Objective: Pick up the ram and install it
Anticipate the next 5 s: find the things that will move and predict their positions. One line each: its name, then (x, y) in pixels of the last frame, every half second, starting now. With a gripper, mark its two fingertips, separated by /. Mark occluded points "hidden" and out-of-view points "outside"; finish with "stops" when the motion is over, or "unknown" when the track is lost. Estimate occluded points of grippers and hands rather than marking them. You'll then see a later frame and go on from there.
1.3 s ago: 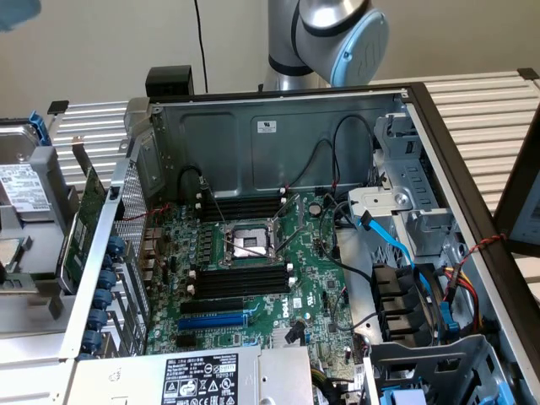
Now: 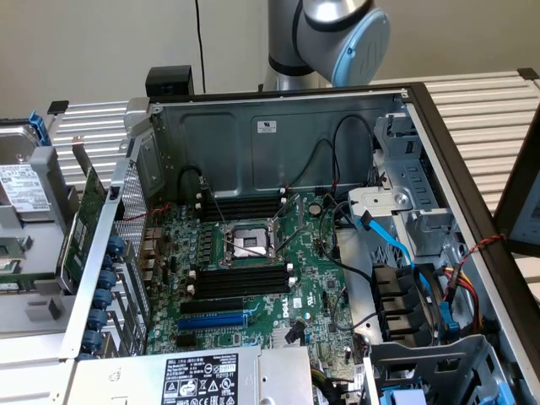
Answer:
green RAM stick: (0, 248) (0, 233) (0, 217) (0, 202) (1, 186) (8, 173) (20, 164) (35, 157) (51, 150) (68, 146) (88, 144)
black two-finger gripper: outside outside outside (0, 197)/(0, 192) (5, 188)/(5, 183) (14, 177)/(15, 172) (28, 168)/(29, 163) (45, 161)/(46, 156) (62, 154)/(64, 149) (81, 151)/(83, 146) (102, 149)/(104, 143)

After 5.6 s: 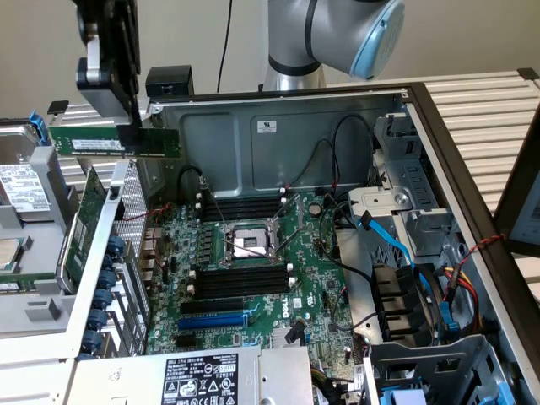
green RAM stick: (116, 142) (137, 140) (153, 137) (160, 134) (171, 131) (180, 129) (189, 128) (200, 125) (209, 126) (216, 133) (218, 138)
black two-finger gripper: (130, 146)/(131, 141) (152, 144)/(153, 139) (168, 141)/(169, 136) (175, 138)/(176, 133) (186, 135)/(187, 130) (195, 133)/(195, 128) (203, 131)/(203, 126) (214, 128)/(214, 123) (223, 129)/(223, 124) (230, 136)/(230, 131) (232, 141)/(232, 136)

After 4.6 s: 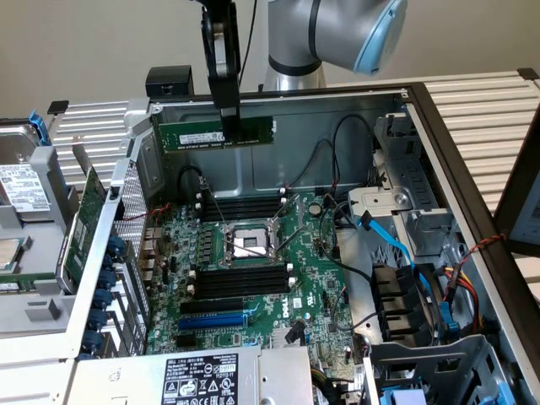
green RAM stick: (217, 134) (218, 139) (220, 143) (221, 147) (223, 152) (224, 156) (226, 161) (227, 167) (228, 174) (228, 182) (231, 188)
black two-finger gripper: (231, 138)/(231, 132) (233, 142)/(233, 137) (234, 147)/(234, 142) (236, 152)/(236, 147) (237, 157)/(237, 152) (239, 161)/(239, 156) (240, 165)/(240, 160) (241, 171)/(241, 166) (242, 179)/(242, 174) (243, 186)/(243, 181) (245, 193)/(245, 188)

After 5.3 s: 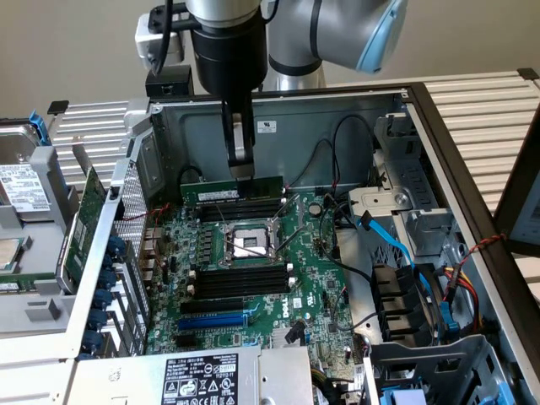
green RAM stick: (232, 192) (233, 196) (234, 201) (234, 206) (235, 212) (235, 217) (236, 224) (237, 238) (238, 245) (238, 248) (237, 250)
black two-finger gripper: (246, 197)/(246, 192) (247, 201)/(247, 196) (247, 206)/(247, 200) (247, 211)/(247, 206) (248, 216)/(248, 211) (248, 222)/(248, 217) (248, 229)/(248, 224) (250, 243)/(250, 238) (250, 250)/(250, 245) (250, 252)/(250, 247) (250, 255)/(250, 250)

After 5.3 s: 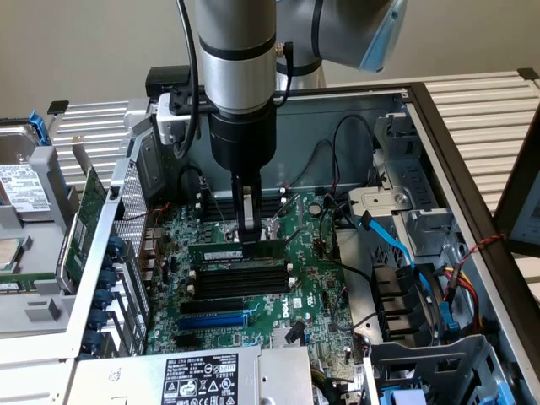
green RAM stick: (237, 251) (238, 255) (238, 258) (238, 261) (239, 265) (239, 268) (240, 270) stops
black two-finger gripper: (250, 256)/(250, 251) (250, 260)/(250, 255) (251, 263)/(251, 258) (252, 266)/(252, 261) (252, 269)/(252, 264) (252, 272)/(252, 267) (252, 274)/(252, 269) stops

